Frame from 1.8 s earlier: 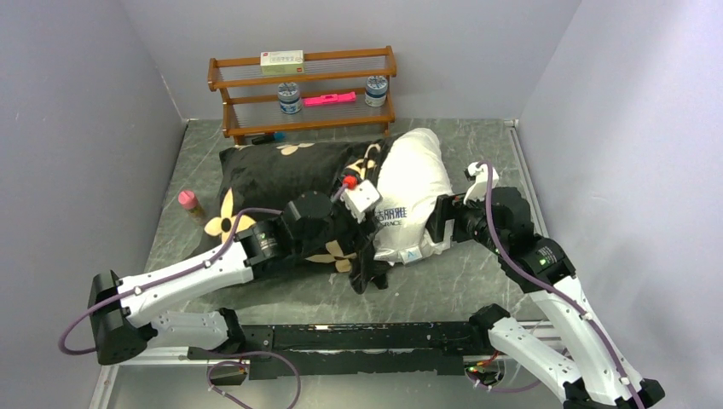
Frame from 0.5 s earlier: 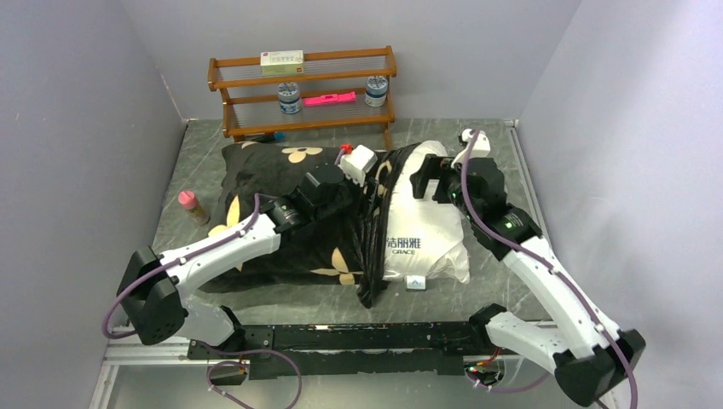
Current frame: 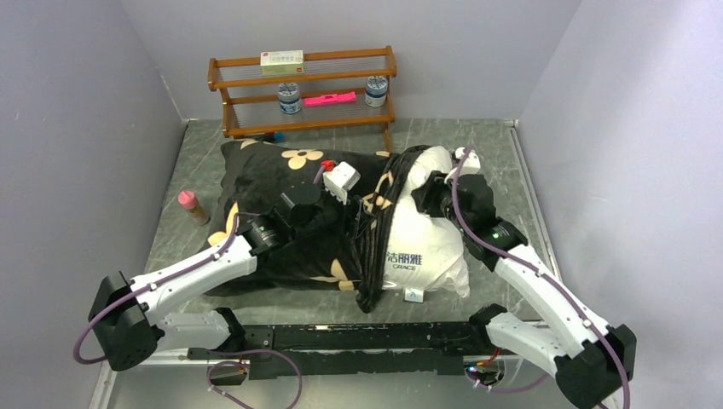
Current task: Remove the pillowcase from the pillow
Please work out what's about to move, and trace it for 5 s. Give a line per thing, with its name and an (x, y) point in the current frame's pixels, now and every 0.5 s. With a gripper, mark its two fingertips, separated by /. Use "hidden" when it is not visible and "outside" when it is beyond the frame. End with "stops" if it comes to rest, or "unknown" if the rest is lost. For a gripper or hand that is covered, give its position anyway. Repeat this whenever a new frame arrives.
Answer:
white pillow: (357, 219) (355, 224) (355, 224) (355, 225) (356, 224) (357, 222) (355, 218) (354, 226) (353, 230) (352, 233) (351, 236)
black floral pillowcase: (303, 218) (302, 219) (302, 220) (302, 221) (298, 222) (291, 224) (283, 226) stops
robot's left gripper: (356, 202)/(374, 216) (367, 181)/(388, 198) (389, 158)/(411, 173) (396, 163)/(412, 175) (386, 163)/(386, 163) (345, 155)/(345, 155) (343, 162)/(343, 162) (348, 180)/(348, 180) (350, 184)/(350, 184) (342, 180)/(342, 180) (360, 152)/(378, 170)
robot's right gripper: (413, 192)/(425, 193) (416, 202)/(416, 201) (413, 203)/(413, 203) (414, 204)/(414, 204) (430, 206)/(431, 206) (478, 192)/(478, 192) (430, 179)/(458, 174) (401, 156)/(435, 155) (394, 169)/(423, 168) (402, 177)/(403, 177) (404, 186)/(405, 185)

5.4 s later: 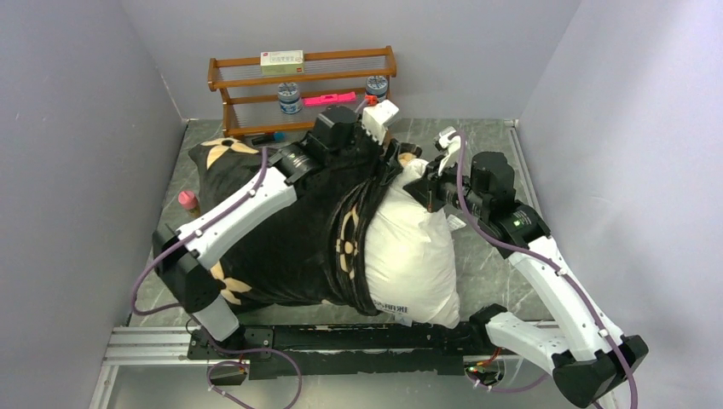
white pillow: (351, 236) (352, 236) (357, 236) (362, 231) (364, 229) (364, 223) (363, 217) (361, 215) (360, 212) (358, 207) (357, 204)
black floral pillowcase: (286, 229) (289, 229) (288, 227) (293, 228) (295, 228) (297, 226) (299, 223) (303, 219) (301, 217) (299, 214) (298, 212)
robot's left gripper: (386, 153)/(403, 170) (398, 165)/(404, 169) (367, 155)/(368, 155) (332, 147)/(333, 147) (333, 153)/(341, 156) (324, 138)/(344, 144) (345, 159)/(367, 170) (357, 239)/(375, 255) (362, 268)/(381, 284) (372, 263)/(393, 277) (381, 252)/(386, 255)
robot's right gripper: (405, 187)/(406, 186) (412, 190)/(413, 189) (438, 180)/(439, 179) (458, 167)/(459, 167) (442, 166)/(445, 166) (423, 155)/(451, 154) (438, 169)/(473, 167) (429, 230)/(459, 223) (412, 239)/(439, 233) (402, 220)/(429, 214) (408, 217)/(424, 213)

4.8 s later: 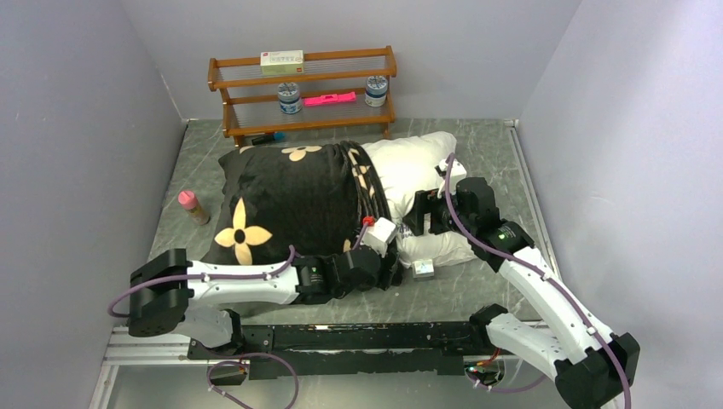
white pillow: (357, 204) (357, 203) (361, 199) (370, 201) (378, 203) (381, 207) (383, 210) (384, 212) (384, 214) stops
black floral pillowcase: (298, 212) (298, 210) (288, 202) (291, 197) (293, 193) (297, 198) (299, 202) stops
robot's left gripper: (376, 253)/(396, 266) (378, 252)/(378, 252) (346, 236)/(346, 236) (328, 230)/(328, 230) (312, 225)/(312, 225) (320, 235)/(320, 235) (336, 243)/(351, 252) (341, 241)/(361, 255) (341, 242)/(362, 253) (345, 246)/(355, 250) (344, 246)/(352, 250)
robot's right gripper: (404, 219)/(427, 212) (415, 212)/(416, 212) (422, 196)/(422, 196) (437, 192)/(438, 192) (456, 192)/(457, 192) (455, 209)/(456, 209) (431, 218)/(448, 215) (429, 214)/(455, 207) (413, 209)/(442, 193) (379, 250)/(396, 221) (365, 276)/(379, 242)

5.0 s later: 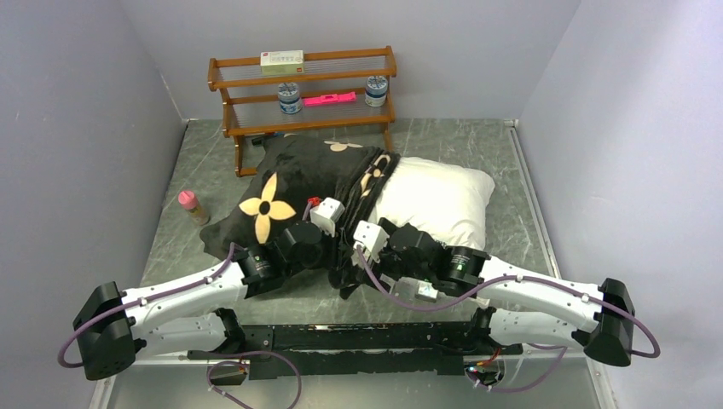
white pillow: (382, 218) (382, 217) (382, 216) (385, 210) (388, 207) (402, 206) (404, 211) (392, 221) (381, 233) (376, 243) (376, 248)
black floral pillowcase: (300, 204) (300, 203) (300, 203) (304, 202) (306, 202) (314, 197) (317, 190) (311, 197) (306, 200) stops
robot's left gripper: (344, 245)/(352, 250) (343, 241)/(359, 249) (342, 242)/(359, 251) (351, 237)/(368, 245) (360, 236)/(363, 237) (345, 216)/(346, 216) (316, 199)/(317, 199) (304, 225)/(304, 225) (281, 231)/(289, 231) (270, 229)/(294, 231) (269, 209)/(296, 217)
robot's right gripper: (366, 274)/(380, 240) (370, 263)/(385, 231) (377, 246)/(379, 242) (386, 240)/(386, 239) (392, 236)/(392, 236) (413, 228)/(413, 228) (415, 228)/(415, 228) (392, 250)/(395, 245) (364, 245)/(383, 216) (404, 180)/(431, 167) (401, 196)/(428, 189)

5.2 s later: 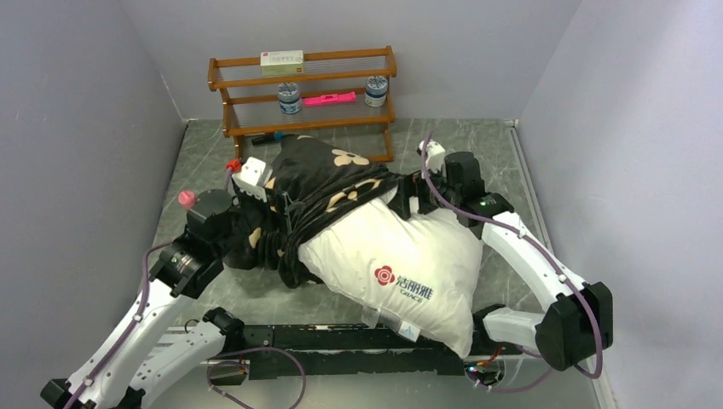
white pillow: (376, 251) (376, 260) (376, 262) (376, 262) (371, 266) (373, 262) (375, 256) (378, 253) stops
black floral pillowcase: (308, 207) (298, 218) (296, 219) (296, 217) (296, 219) (290, 219) (283, 219) (279, 219) (281, 217) stops
robot's left gripper: (278, 192)/(305, 204) (316, 181)/(338, 195) (356, 169)/(375, 183) (362, 183)/(363, 184) (342, 188)/(342, 188) (334, 187)/(334, 187) (313, 165)/(313, 165) (287, 155)/(287, 155) (271, 162)/(274, 163) (288, 117)/(313, 127) (334, 136)/(355, 149)
robot's right gripper: (387, 207)/(411, 195) (365, 227)/(383, 205) (361, 235)/(377, 210) (366, 237)/(383, 211) (381, 215)/(407, 190) (371, 225)/(387, 205) (382, 202)/(383, 201) (397, 191)/(398, 190) (402, 197)/(402, 197) stops

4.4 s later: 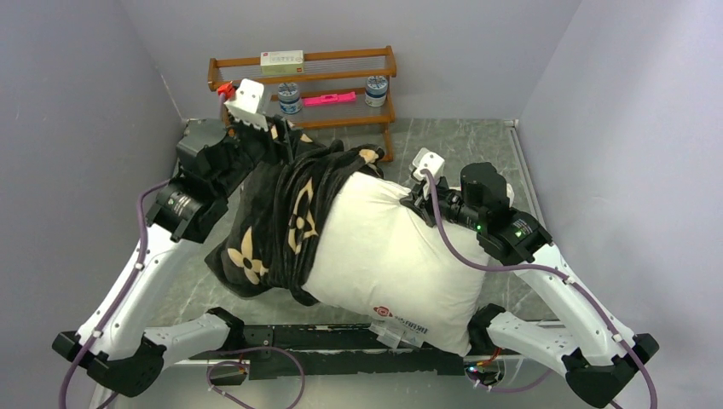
white pillow: (384, 252) (384, 252) (384, 252) (384, 252) (383, 249) (382, 243) (383, 243) (390, 242) (388, 239) (380, 219) (381, 216)
black floral pillowcase: (286, 217) (285, 218) (285, 219) (282, 221) (267, 231) (268, 240) stops
robot's left gripper: (278, 120)/(303, 129) (328, 136)/(350, 148) (344, 147)/(366, 163) (338, 156)/(340, 157) (294, 147)/(294, 147) (285, 155)/(285, 156) (299, 162)/(299, 162) (334, 163)/(335, 163) (315, 159)/(315, 159) (269, 157)/(287, 162) (243, 164)/(275, 168)
robot's right gripper: (402, 198)/(402, 198) (400, 201)/(401, 200) (399, 202)/(399, 201) (402, 199)/(402, 198) (409, 193)/(410, 193) (432, 180)/(433, 180) (390, 201)/(403, 186) (354, 243)/(363, 214) (346, 268)/(354, 236) (359, 244)/(375, 215) (356, 253)/(367, 221)

